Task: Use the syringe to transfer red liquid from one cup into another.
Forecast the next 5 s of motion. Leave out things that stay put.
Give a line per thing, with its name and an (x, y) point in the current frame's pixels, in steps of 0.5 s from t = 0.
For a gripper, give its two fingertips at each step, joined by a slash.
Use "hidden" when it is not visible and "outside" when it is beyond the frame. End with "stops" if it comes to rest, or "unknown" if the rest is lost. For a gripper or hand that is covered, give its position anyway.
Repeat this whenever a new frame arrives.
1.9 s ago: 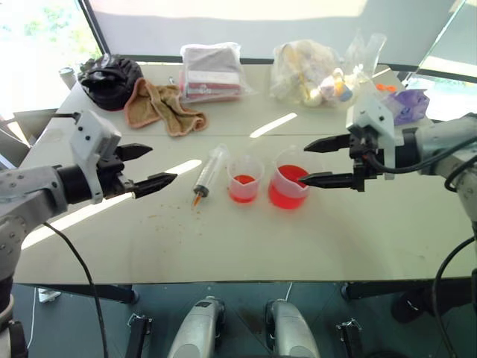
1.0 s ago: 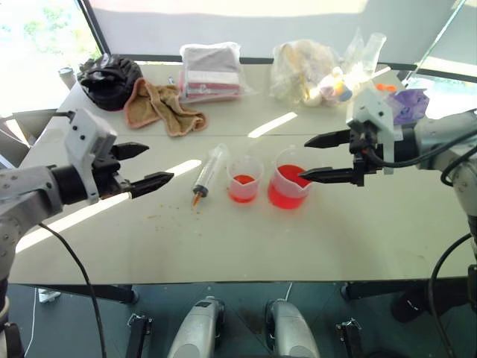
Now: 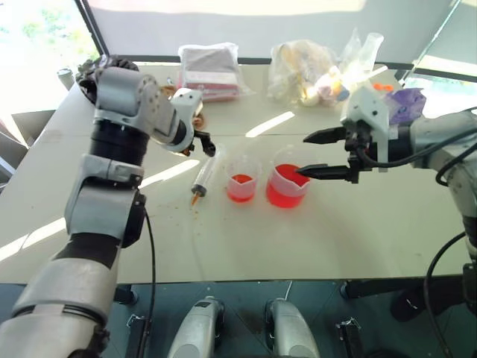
clear syringe with orange tip: (209, 174) (209, 174) (209, 173) (217, 161) (257, 102) (296, 42) (312, 105) (307, 134) (305, 148) stops
left gripper: (186, 149)/(213, 156) (194, 165)/(218, 170) (201, 166)/(224, 171) (215, 151)/(231, 154) (260, 75)/(280, 77) (305, 0)/(330, 0) (313, 73)/(340, 82) (306, 112)/(331, 124) (303, 130)/(325, 143) (303, 133)/(325, 147) (303, 135)/(325, 148)
right gripper: (303, 140)/(295, 172) (305, 139)/(297, 170) (308, 138)/(298, 168) (312, 135)/(301, 165) (324, 123)/(309, 153) (336, 112)/(317, 140) (366, 66)/(340, 84) (347, 84)/(320, 97) (330, 96)/(304, 109) (319, 102)/(310, 108) (317, 104)/(312, 108)

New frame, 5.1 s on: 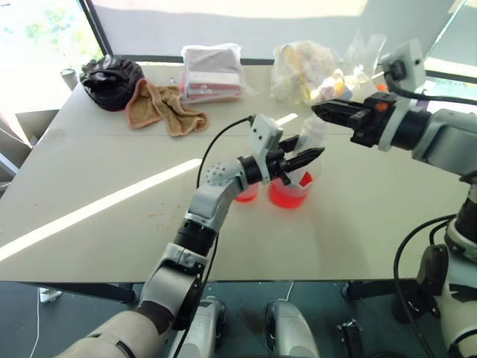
clear syringe with orange tip: (305, 151) (306, 148) (306, 146) (306, 135) (299, 96) (275, 66) (267, 92) (260, 119) (253, 139) (252, 139) (251, 142)
left gripper: (303, 135)/(325, 148) (304, 133)/(326, 146) (304, 133)/(326, 146) (302, 122)/(325, 134) (294, 78)/(321, 85) (268, 44)/(297, 48) (262, 71)/(289, 78) (256, 99)/(280, 108) (250, 120)/(273, 131) stops
right gripper: (317, 104)/(312, 108) (319, 98)/(314, 102) (321, 95)/(316, 99) (326, 86)/(320, 90) (340, 64)/(335, 68) (346, 50)/(341, 54) (316, 64)/(311, 67) (286, 77)/(282, 81) (264, 86)/(259, 89) (260, 90)/(256, 94) (258, 98)/(253, 101)

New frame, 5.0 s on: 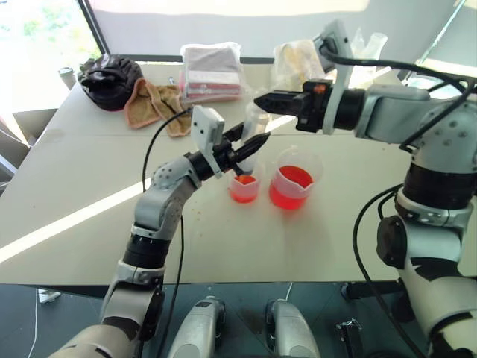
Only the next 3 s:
clear syringe with orange tip: (251, 142) (252, 139) (245, 114) (216, 133) (208, 164) (203, 180) (199, 191)
left gripper: (249, 122)/(271, 133) (250, 119)/(273, 130) (237, 96)/(262, 101) (208, 115)/(229, 120) (191, 133)/(214, 138) (171, 123)/(199, 127) (157, 139)/(186, 148)
right gripper: (258, 98)/(253, 101) (259, 95)/(255, 99) (270, 94)/(265, 98) (306, 83)/(301, 87) (313, 106)/(307, 114) (318, 135)/(311, 151) (315, 161)/(308, 183)

